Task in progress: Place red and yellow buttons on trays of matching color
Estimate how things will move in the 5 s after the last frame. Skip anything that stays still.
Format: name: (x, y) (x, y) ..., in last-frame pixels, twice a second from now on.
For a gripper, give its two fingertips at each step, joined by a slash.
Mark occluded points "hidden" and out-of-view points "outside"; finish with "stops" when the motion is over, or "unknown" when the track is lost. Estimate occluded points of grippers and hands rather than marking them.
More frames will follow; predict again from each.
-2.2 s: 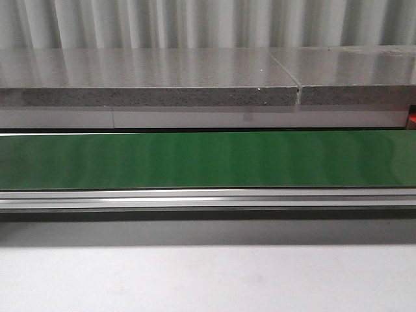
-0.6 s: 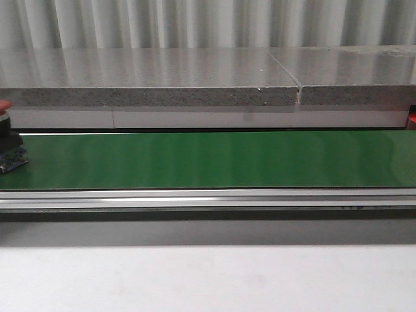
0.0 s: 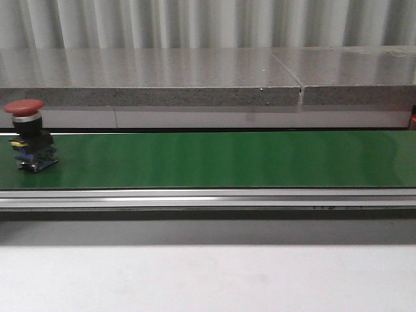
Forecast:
red push button: (31, 135) (54, 135) (71, 135) (92, 135) (114, 135) (137, 134) (159, 134) (180, 134) (201, 133) (221, 133) (242, 133)
yellow push button: hidden hidden hidden hidden hidden hidden hidden hidden hidden (11, 138) (30, 137)
robot's right gripper: outside outside outside outside outside outside outside outside outside (389, 43)/outside (290, 95)/(334, 89)

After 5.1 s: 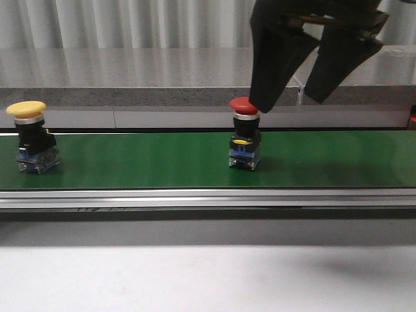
red push button: (246, 133) (259, 127) (316, 103) (415, 63) hidden hidden hidden hidden hidden hidden hidden
yellow push button: (34, 137) (56, 137) (77, 136) (97, 136) (120, 136) (141, 136) (160, 136) (181, 136) (202, 136) (225, 135) (247, 135)
robot's right gripper: (278, 106)/(321, 99) (263, 129)/(283, 123) (292, 92)/(314, 89) outside outside outside outside outside outside outside (365, 39)/(411, 41)

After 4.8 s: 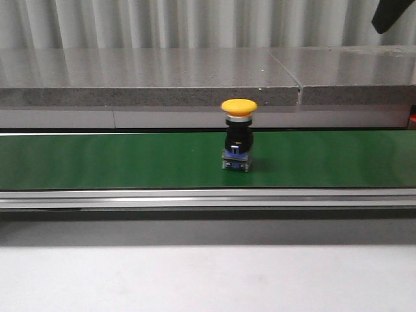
yellow push button: (239, 135) (259, 135) (280, 134) (300, 134) (344, 94) hidden hidden hidden hidden hidden hidden
robot's right gripper: (398, 31)/outside (323, 72)/(357, 72) (295, 113)/(321, 113) (291, 124)/(306, 123) (317, 85)/(334, 86) outside outside stops

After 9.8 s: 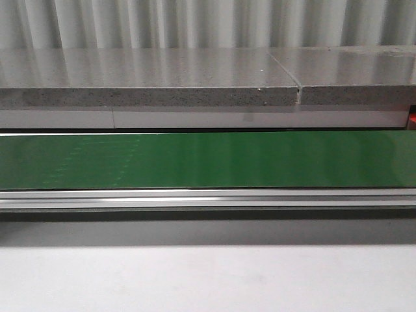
red push button: hidden hidden hidden hidden hidden hidden hidden hidden hidden (9, 133) (28, 133)

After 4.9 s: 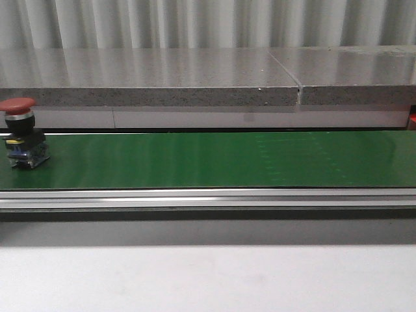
red push button: (23, 133) (47, 133) (69, 132) (90, 132) (111, 132) (134, 131) (157, 131) (180, 131) (202, 131) (226, 131) (248, 131)
yellow push button: hidden hidden hidden hidden hidden hidden hidden (1, 133) (7, 133) (28, 132) (48, 132)

